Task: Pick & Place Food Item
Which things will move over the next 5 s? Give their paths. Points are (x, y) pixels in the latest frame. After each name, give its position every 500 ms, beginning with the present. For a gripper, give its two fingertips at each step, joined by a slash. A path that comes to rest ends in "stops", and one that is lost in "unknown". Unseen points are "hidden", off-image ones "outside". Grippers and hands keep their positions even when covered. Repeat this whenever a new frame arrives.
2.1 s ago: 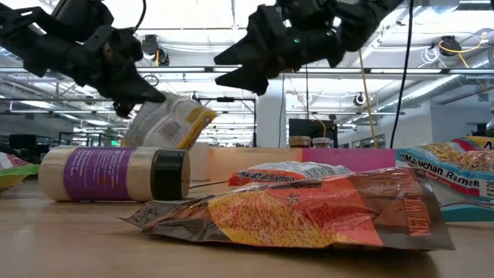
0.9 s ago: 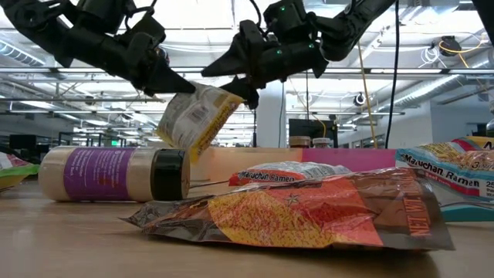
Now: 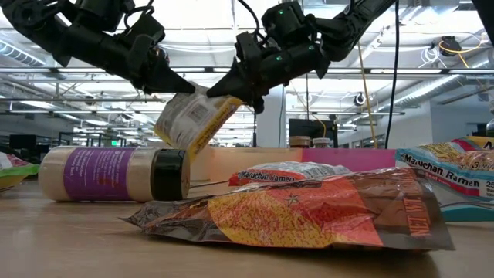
yellow and white food packet: (195, 120) (194, 120) (208, 101) (227, 82) (252, 90) (265, 117) (255, 138) (252, 146) (259, 146) (266, 145) (274, 144)
robot's left gripper: (196, 89)/(196, 89) (196, 89)/(196, 89) (206, 69)/(206, 63) (196, 44)/(195, 33) (167, 25)/(165, 10) (168, 26)/(166, 12) (166, 31)/(163, 18) (165, 40)/(162, 28) (165, 44)/(162, 31) stops
robot's right gripper: (208, 94)/(211, 99) (209, 96)/(209, 96) (216, 83)/(216, 83) (241, 51)/(241, 51) (259, 71)/(259, 71) (268, 96)/(268, 96) (252, 116)/(252, 116) (248, 126)/(248, 126) (261, 133)/(261, 133) (269, 135)/(269, 135) (274, 128)/(274, 128)

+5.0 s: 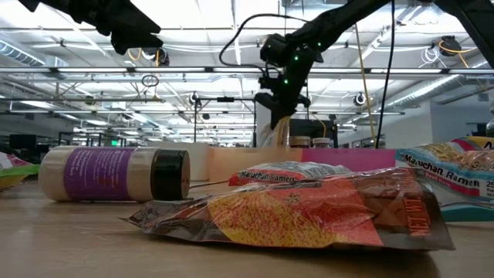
robot's left gripper: (164, 45)/(162, 32) (164, 45)/(161, 32) (168, 53)/(166, 41) (172, 57)/(170, 45) (172, 57)/(170, 45) (171, 57)/(170, 45) (171, 57)/(170, 45) (172, 57)/(170, 45) (169, 39)/(166, 26) (129, 45)/(121, 27) (126, 70)/(117, 56)
robot's right gripper: (274, 128)/(274, 128) (276, 127)/(276, 127) (273, 133)/(273, 133) (273, 134)/(273, 134) (273, 134)/(274, 134) (271, 134)/(276, 134) (267, 133)/(275, 131) (266, 119)/(275, 117) (253, 71)/(262, 72) (221, 56)/(231, 63) (237, 23)/(238, 39)

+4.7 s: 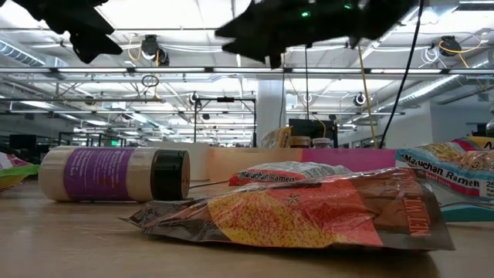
robot's left gripper: (124, 54)/(115, 36) (127, 96)/(121, 88) (108, 145)/(105, 151) (115, 164)/(112, 169) (121, 170)/(117, 173) (122, 181)/(119, 184) (122, 176)/(121, 176) (151, 131)/(151, 131) (152, 134)/(150, 133) (146, 163)/(133, 161) (139, 184)/(125, 187)
robot's right gripper: (216, 33)/(223, 47) (238, 35)/(239, 50) (239, 37)/(239, 53) (240, 29)/(239, 45) (239, 31)/(239, 44) (238, 47)/(239, 57) (239, 63)/(241, 69) stops

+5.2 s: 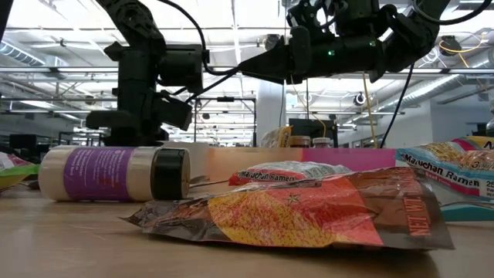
metal spoon: (157, 183) (154, 161) (158, 136) (183, 109) (185, 99) (190, 93) (192, 79) (199, 68) (211, 79) (221, 68) (231, 36)
robot's left gripper: (140, 184)/(131, 187) (127, 184)/(126, 184) (136, 133)/(136, 133) (164, 119)/(165, 118) (171, 106)/(171, 104) (177, 98)/(177, 97) (177, 98)/(177, 95) (201, 83)/(200, 64) (214, 49)/(207, 29) outside (208, 2)/outside
robot's right gripper: (239, 67)/(242, 72) (239, 67)/(242, 71) (239, 66)/(241, 67) (235, 81)/(232, 67) (235, 94)/(229, 75) (237, 97)/(232, 82) (240, 97)/(240, 96) (240, 93)/(240, 93) (249, 107)/(249, 107) (241, 101)/(241, 101) (246, 66)/(246, 66)

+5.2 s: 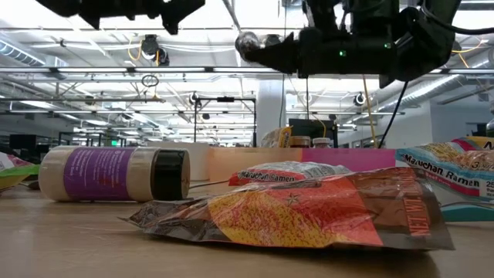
metal spoon: (236, 25) (234, 27) (231, 34) (229, 44) (230, 47) (230, 49) (231, 51) (231, 53) (231, 52) (231, 52) (230, 57)
robot's left gripper: (205, 2)/outside (224, 3)/outside (220, 27)/(214, 7) (220, 45)/(214, 27) (217, 44)/(211, 29) (218, 38)/(216, 32) (216, 38)/(213, 32) (214, 42)/(211, 35) (215, 37)/(211, 30) (217, 34)/(215, 32) (217, 37)/(216, 34)
robot's right gripper: (246, 54)/(246, 54) (243, 51)/(243, 51) (243, 63)/(243, 63) (243, 75)/(243, 75) (244, 77)/(244, 77) (244, 80)/(244, 80) stops

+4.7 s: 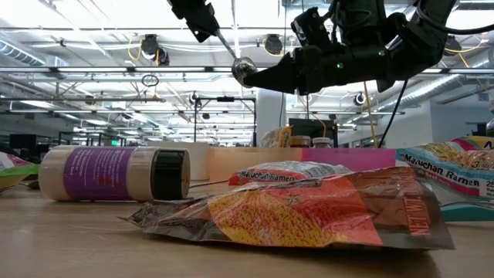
metal spoon: (231, 53) (230, 60) (215, 72) (196, 85) (191, 110) (191, 127) (192, 137) (192, 146) (193, 151) hidden hidden
robot's left gripper: (217, 34)/(215, 32) (214, 42)/(213, 40) (204, 57)/(203, 56) (192, 72)/(192, 73) (188, 99)/(188, 100) (187, 112)/(188, 113) (189, 134)/(189, 136) (189, 135)/(189, 136) (190, 134)/(191, 137) (191, 136)/(191, 139) (188, 137)/(188, 141)

